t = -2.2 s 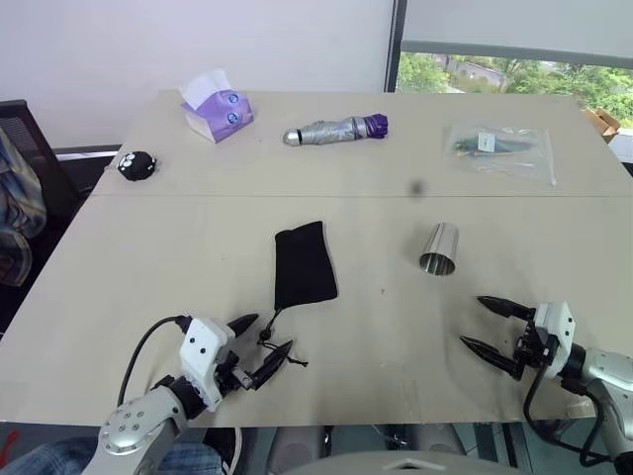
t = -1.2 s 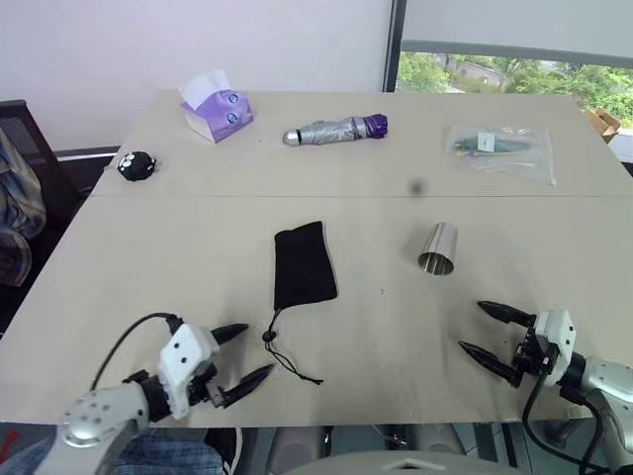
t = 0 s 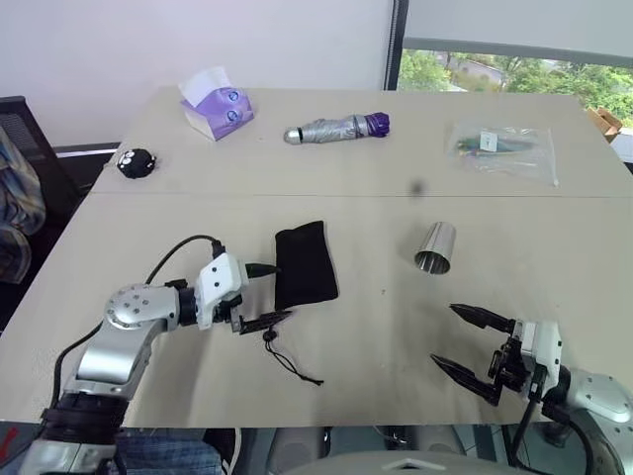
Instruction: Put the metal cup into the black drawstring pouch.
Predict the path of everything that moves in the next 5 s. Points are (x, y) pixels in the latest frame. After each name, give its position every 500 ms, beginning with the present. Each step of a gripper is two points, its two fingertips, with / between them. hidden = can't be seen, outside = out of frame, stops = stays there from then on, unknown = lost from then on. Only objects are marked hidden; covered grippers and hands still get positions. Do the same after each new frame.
black drawstring pouch: (305, 265) (305, 261) (313, 245) (320, 229) (325, 219) (333, 214) (329, 209) (324, 204) (321, 187) (328, 189) (327, 194)
metal cup: (435, 248) (435, 248) (433, 247) (437, 247) (419, 244) (370, 235) (358, 231) (347, 228) (344, 203) (346, 199) (341, 198)
left gripper: (281, 269)/(294, 312) (291, 286)/(294, 297) (302, 267)/(304, 271) (311, 243)/(313, 247) (317, 228)/(319, 232) (327, 219)/(329, 223) (337, 220)/(340, 224) (348, 221)/(351, 225) (345, 209)/(348, 213) (339, 194)/(342, 197) (327, 173)/(330, 175)
right gripper: (430, 354)/(449, 305) (431, 355)/(452, 306) (431, 303)/(462, 272) (438, 262)/(464, 248) (428, 250)/(433, 241) (382, 236)/(387, 227) (369, 234)/(374, 225) (356, 232)/(361, 224) (354, 210)/(359, 202) (354, 201)/(359, 193) (348, 193)/(359, 184)

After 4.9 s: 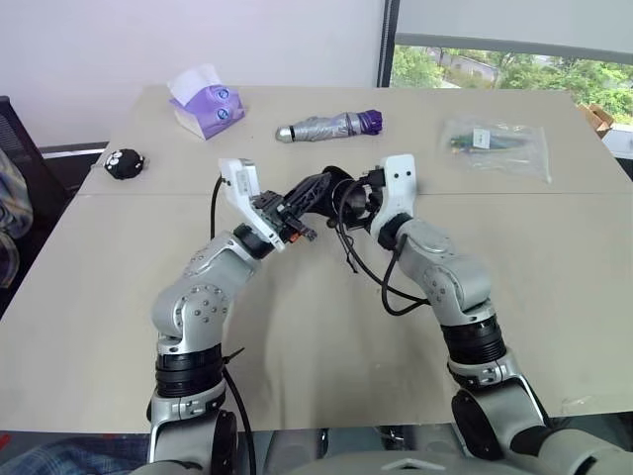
black drawstring pouch: (327, 194) (324, 196) (323, 196) (322, 194) (343, 192) (416, 185) (401, 170) (388, 182) (385, 181) (384, 183) (382, 185)
metal cup: (342, 198) (338, 197) (336, 197) (335, 195) (353, 190) (416, 175) (402, 166) (391, 178) (388, 177) (387, 180) (385, 182)
left gripper: (327, 173)/(330, 175) (325, 173)/(328, 175) (324, 172)/(327, 174) (321, 169)/(324, 171) (322, 167)/(325, 169) (326, 163)/(329, 164) (336, 156)/(339, 159) (363, 125)/(371, 132) (357, 112)/(380, 135) (357, 111)/(379, 130) (370, 125)/(379, 132)
right gripper: (348, 194)/(352, 186) (348, 188)/(386, 176) (346, 259)/(376, 241) (321, 247)/(347, 234) (378, 189)/(383, 184) (459, 21)/(468, 16) (425, 30)/(434, 24) (365, 54)/(372, 49) (357, 55)/(364, 49) (351, 61)/(358, 55) (367, 51)/(374, 45)

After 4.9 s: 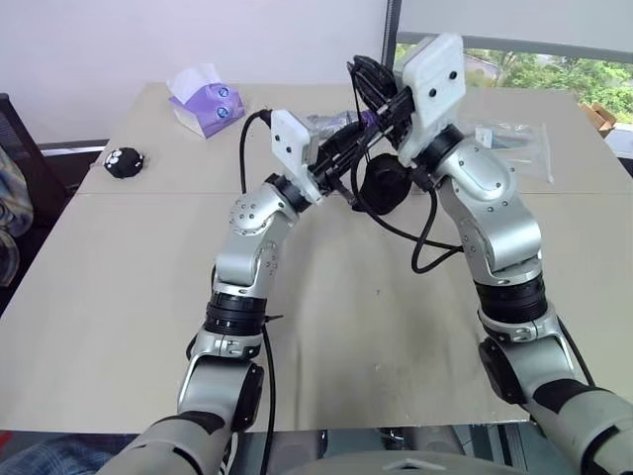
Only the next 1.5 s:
black drawstring pouch: (383, 184) (380, 189) (400, 205) (423, 220)
metal cup: (386, 181) (383, 185) (403, 201) (427, 218)
left gripper: (365, 122)/(374, 129) (388, 137)/(398, 144) (330, 151)/(356, 171) (291, 191)/(324, 214)
right gripper: (349, 63)/(356, 56) (438, 2)/(445, 0) (420, 58)/(430, 50) (398, 127)/(419, 109)

